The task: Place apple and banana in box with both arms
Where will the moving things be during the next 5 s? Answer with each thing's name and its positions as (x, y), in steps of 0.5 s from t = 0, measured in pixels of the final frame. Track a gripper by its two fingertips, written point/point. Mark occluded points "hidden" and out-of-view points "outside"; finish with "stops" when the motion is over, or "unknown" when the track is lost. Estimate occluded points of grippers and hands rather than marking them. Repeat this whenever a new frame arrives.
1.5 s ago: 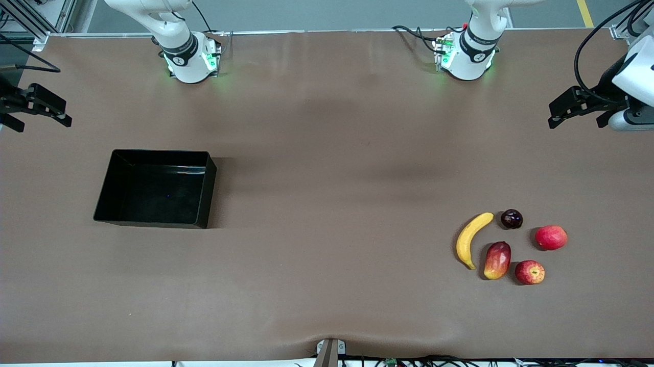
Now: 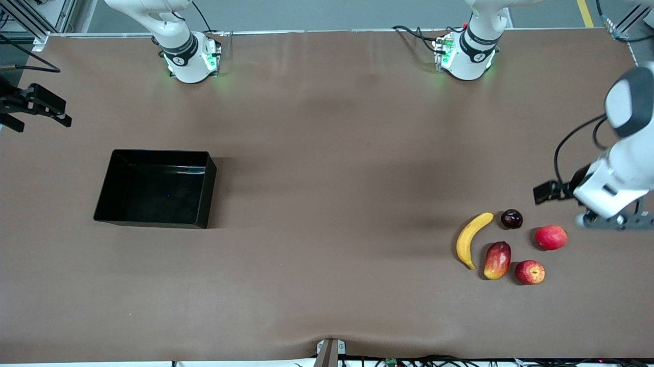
black box: (155, 189) (155, 189) (155, 189) (155, 189) (155, 189) (155, 189) (155, 189) (155, 189) (158, 178) (201, 178) (273, 176)
red-yellow apple: (529, 272) (529, 272) (529, 272) (529, 272) (529, 272) (546, 283) (561, 283) (538, 265) (508, 249) (491, 241) (475, 222)
robot's left gripper: (537, 203)/(576, 204) (536, 250)/(573, 257) (521, 266)/(554, 277) (517, 267)/(548, 277) (517, 269)/(540, 276) (531, 278)/(554, 285) (549, 279)/(577, 288) (524, 259)/(552, 268) (494, 242)/(521, 250) (477, 235)/(505, 242) (460, 215)/(487, 222)
robot's right gripper: (25, 128)/(69, 123) (27, 132)/(70, 127) (41, 146)/(82, 141) (57, 166)/(92, 164) (72, 183)/(104, 180) (76, 191)/(104, 188) (83, 196)/(110, 192) (102, 189)/(114, 187) (107, 182)/(109, 182) (146, 179)/(147, 179) (217, 177)/(219, 177)

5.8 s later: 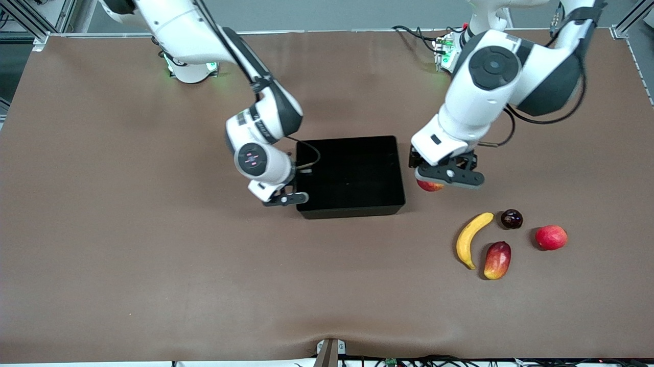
black box: (350, 176) (365, 177) stops
red-yellow apple: (430, 179) (405, 163) (391, 161) (394, 164) (393, 172) (390, 171) stops
robot's left gripper: (418, 174)/(443, 178) (391, 159)/(414, 160) (380, 158)/(401, 158) (383, 162)/(403, 161) (382, 171)/(401, 169) (380, 170)/(398, 168) (372, 172)/(398, 169) (371, 178)/(400, 172) (383, 181)/(416, 176) (445, 208)/(482, 208) (487, 229)/(524, 234)
robot's right gripper: (298, 177)/(300, 177) (313, 177)/(316, 177) (286, 178)/(309, 179) (228, 190)/(260, 196) (125, 198)/(161, 202) (53, 162)/(91, 167) (29, 125)/(70, 130) (38, 121)/(78, 124) (33, 121)/(73, 124) stops

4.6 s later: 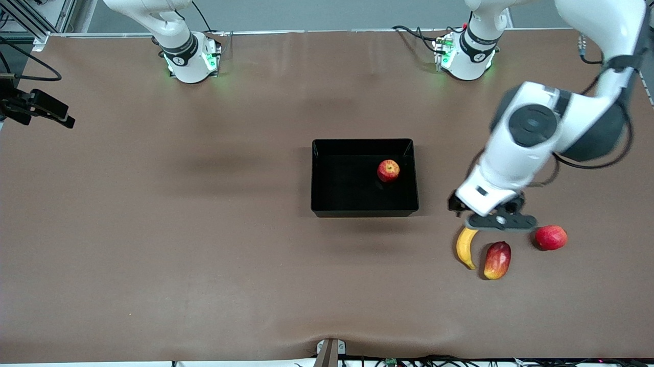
robot's left gripper: (459, 214)/(496, 215) (495, 231)/(532, 238) (497, 243)/(532, 249) (497, 252)/(529, 259) (487, 256)/(517, 263) (487, 257)/(517, 264) (488, 259)/(518, 266) (465, 244)/(494, 251) (455, 233)/(483, 241) (457, 233)/(476, 240) (456, 238)/(467, 242)

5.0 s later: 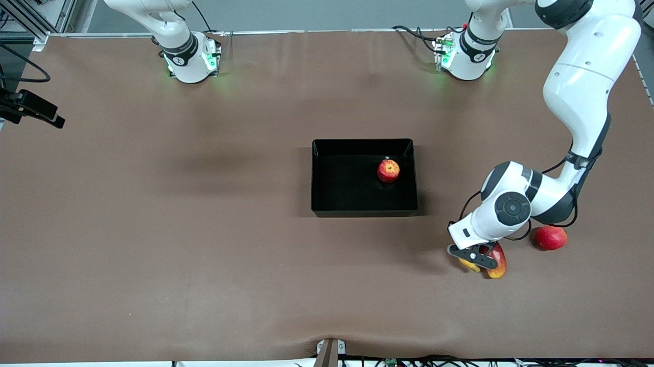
yellow banana: (470, 244) (445, 232) (391, 199) (347, 174) (340, 175) stops
robot's left gripper: (457, 238)/(467, 241) (433, 225)/(445, 229) (361, 189)/(373, 191) (333, 171)/(344, 172) (329, 174)/(339, 176) (326, 178)/(337, 180) (326, 192)/(354, 194) (380, 192)/(416, 192) (478, 175)/(521, 175) (515, 153)/(561, 151) (545, 125)/(589, 122)

